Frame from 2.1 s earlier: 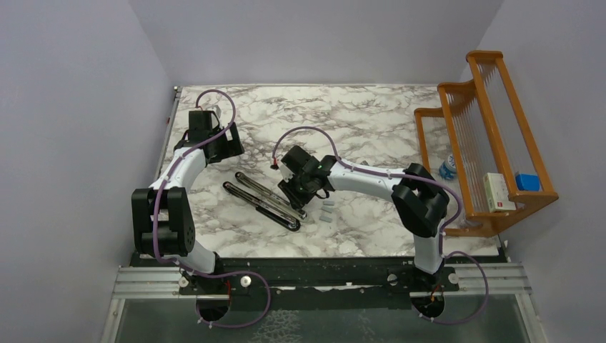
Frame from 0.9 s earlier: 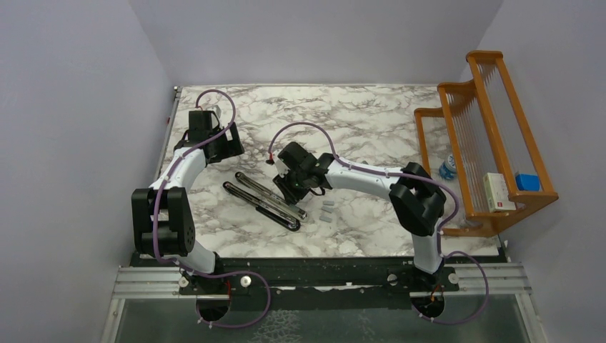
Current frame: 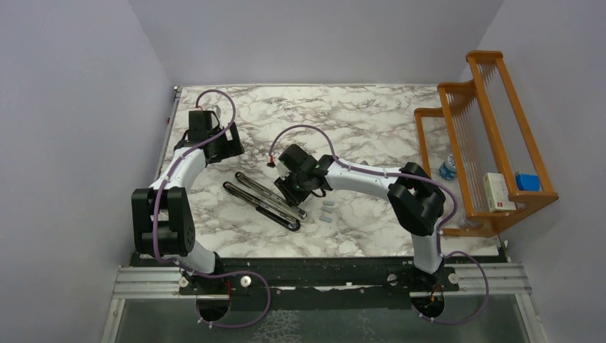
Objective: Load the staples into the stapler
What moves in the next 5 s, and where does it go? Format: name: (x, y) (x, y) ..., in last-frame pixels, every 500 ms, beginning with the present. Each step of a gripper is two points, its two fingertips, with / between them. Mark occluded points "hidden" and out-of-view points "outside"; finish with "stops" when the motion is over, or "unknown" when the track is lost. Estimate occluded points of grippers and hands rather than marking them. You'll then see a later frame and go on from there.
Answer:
robot's left gripper: (221, 155)/(243, 149) (221, 155)/(243, 149) (221, 155)/(243, 149) (222, 155)/(244, 149) (224, 153)/(246, 148) (234, 149)/(255, 142) (235, 144)/(257, 138) stops
robot's right gripper: (289, 205)/(295, 199) (293, 207)/(298, 200) (297, 209)/(302, 202) (294, 198)/(299, 191) (324, 189)/(330, 182) (331, 191)/(335, 183) (329, 200)/(333, 191) (329, 202)/(333, 193) (330, 204)/(334, 196) (331, 204)/(333, 198) (330, 204)/(331, 200)

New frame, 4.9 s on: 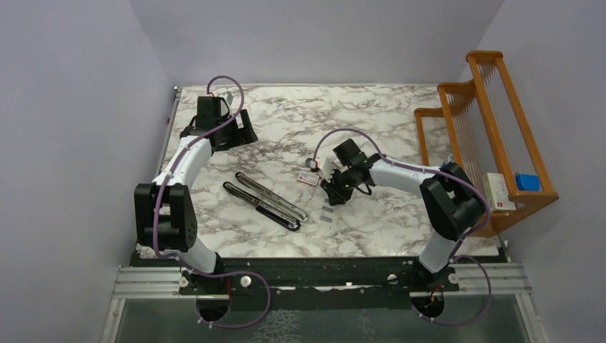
silver staple strip: (329, 203) (328, 202) (328, 202) hidden hidden hidden hidden hidden hidden (290, 185) (290, 184)
robot's left gripper: (235, 144)/(257, 138) (235, 144)/(257, 138) (235, 144)/(257, 138) (235, 144)/(257, 138) (233, 143)/(255, 137) (224, 140)/(247, 134) stops
robot's right gripper: (330, 204)/(331, 200) (327, 203)/(328, 199) (326, 203)/(328, 199) (327, 201)/(328, 199) (312, 192)/(313, 190) (295, 188)/(296, 186) (289, 182)/(290, 180) stops

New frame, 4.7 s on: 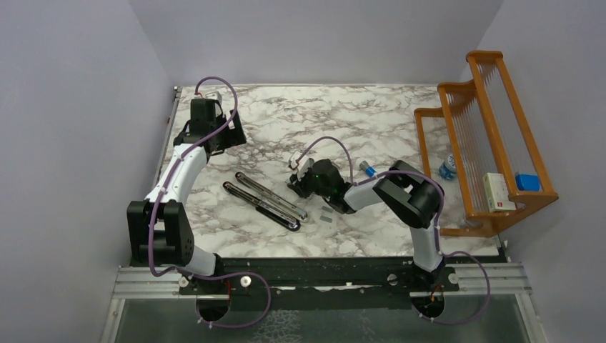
robot's right gripper: (289, 185)/(291, 182) (291, 185)/(294, 181) (290, 184)/(292, 181) (292, 184)/(293, 182) (296, 174)/(297, 172) (297, 197)/(298, 195) (292, 201)/(294, 199) (292, 205)/(293, 203) (287, 202)/(289, 200) stops

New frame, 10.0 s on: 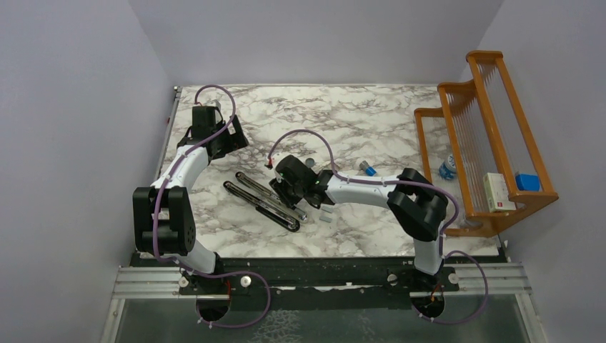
robot's right gripper: (281, 199)/(289, 193) (284, 200)/(291, 193) (285, 200)/(293, 193) (286, 200)/(293, 193) (290, 204)/(297, 197) (290, 199)/(297, 193) (292, 198)/(299, 191) (294, 204)/(305, 198) (292, 206)/(301, 200) (293, 208)/(299, 205) (294, 208)/(296, 206)

